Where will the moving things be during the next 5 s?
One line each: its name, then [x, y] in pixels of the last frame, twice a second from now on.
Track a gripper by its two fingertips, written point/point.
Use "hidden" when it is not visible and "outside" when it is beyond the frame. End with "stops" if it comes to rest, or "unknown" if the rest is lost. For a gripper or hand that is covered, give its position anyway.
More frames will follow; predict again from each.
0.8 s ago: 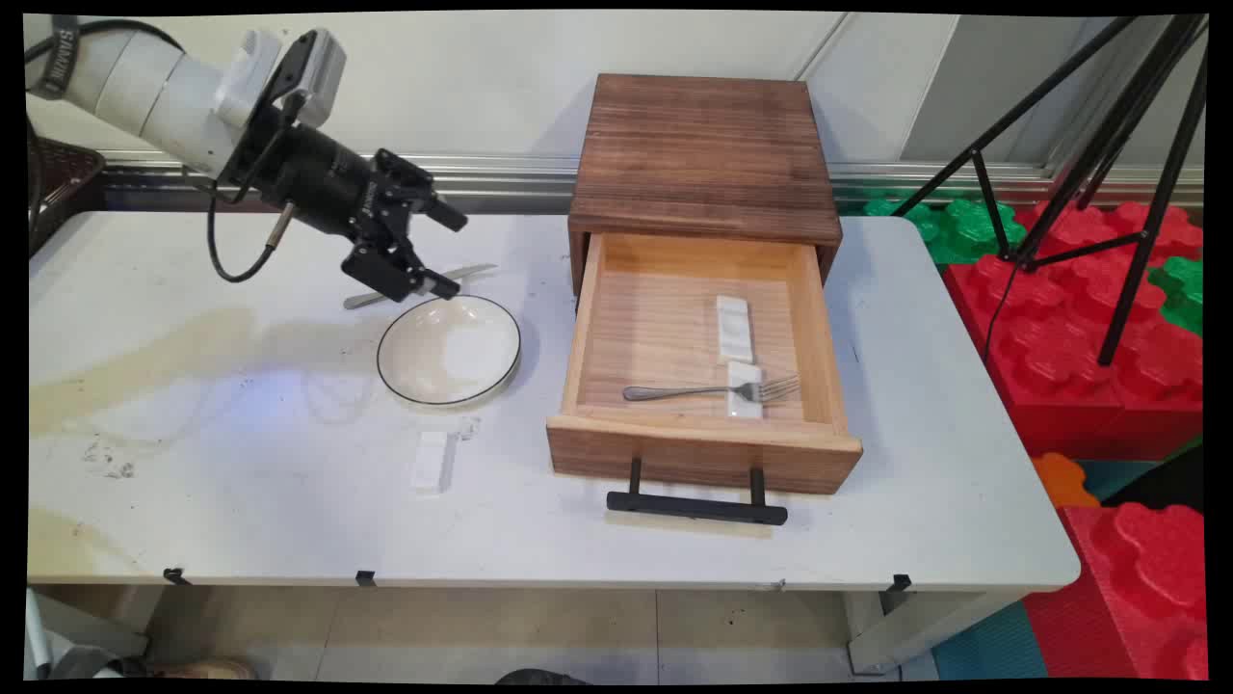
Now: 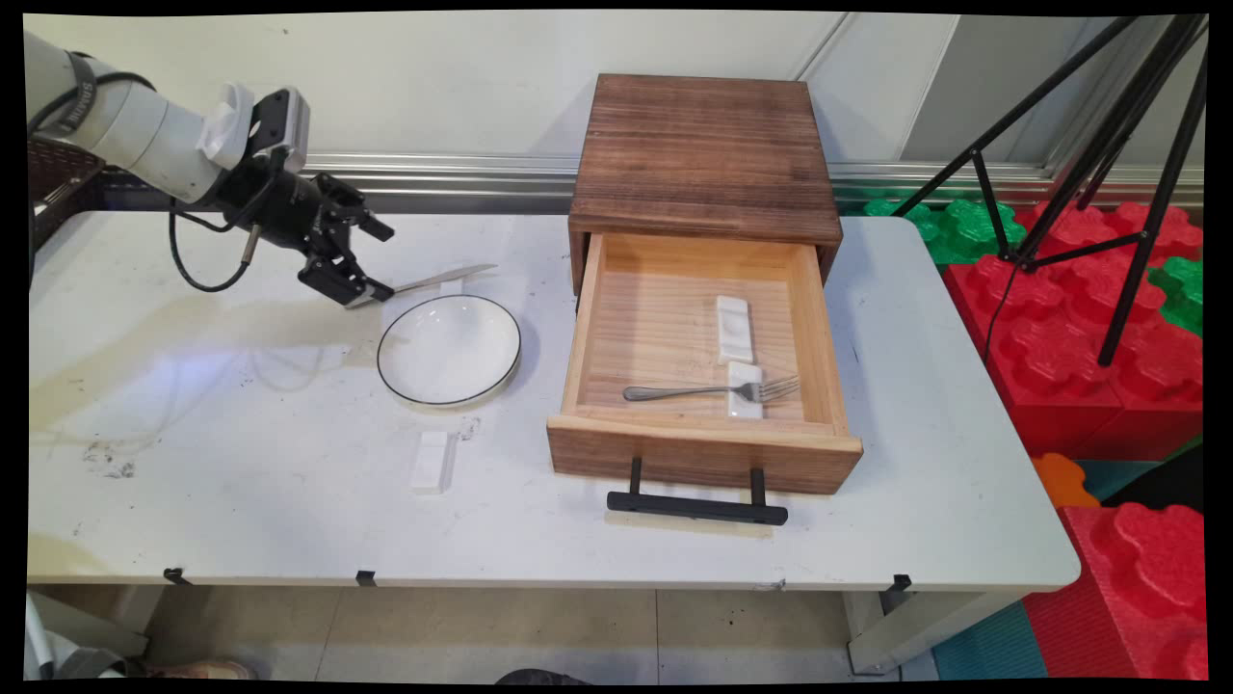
silver table knife: [420, 283] [420, 283] [420, 283] [420, 283] [420, 283] [421, 283] [421, 283] [418, 281] [413, 273] [417, 251] [428, 226]
black robot gripper: [389, 295]/[391, 235] [378, 298]/[379, 239] [370, 301]/[370, 244] [387, 303]/[387, 249] [404, 305]/[402, 253] [411, 303]/[411, 265] [415, 291]/[418, 280] [412, 289]/[416, 280] [407, 281]/[411, 272] [410, 261]/[414, 251] [420, 237]/[424, 226]

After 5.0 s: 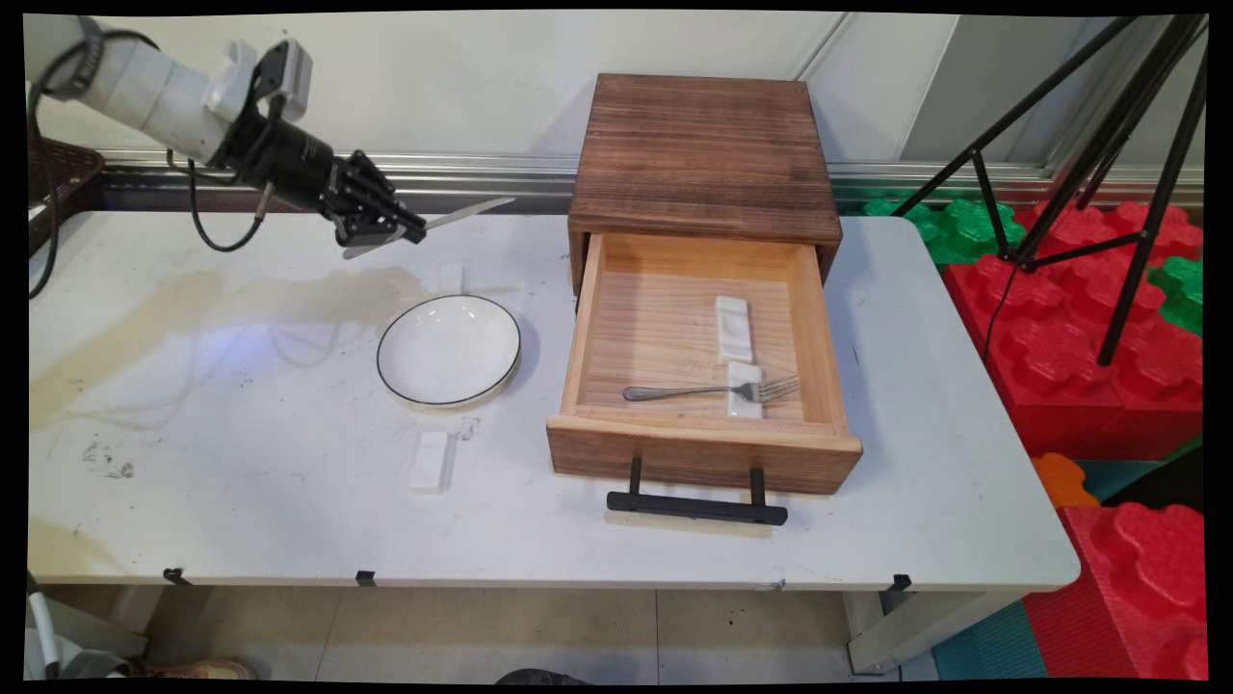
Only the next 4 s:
silver table knife: [428, 226] [468, 201] [535, 188] [610, 190] [663, 223] [704, 257] [730, 287] [725, 299] [719, 311]
black robot gripper: [420, 237]/[424, 226] [462, 215]/[467, 201] [525, 204]/[531, 189] [594, 207]/[600, 192] [648, 238]/[653, 224] [693, 270]/[697, 256] [719, 299]/[722, 285] [713, 309]/[717, 297] [707, 320]/[711, 308]

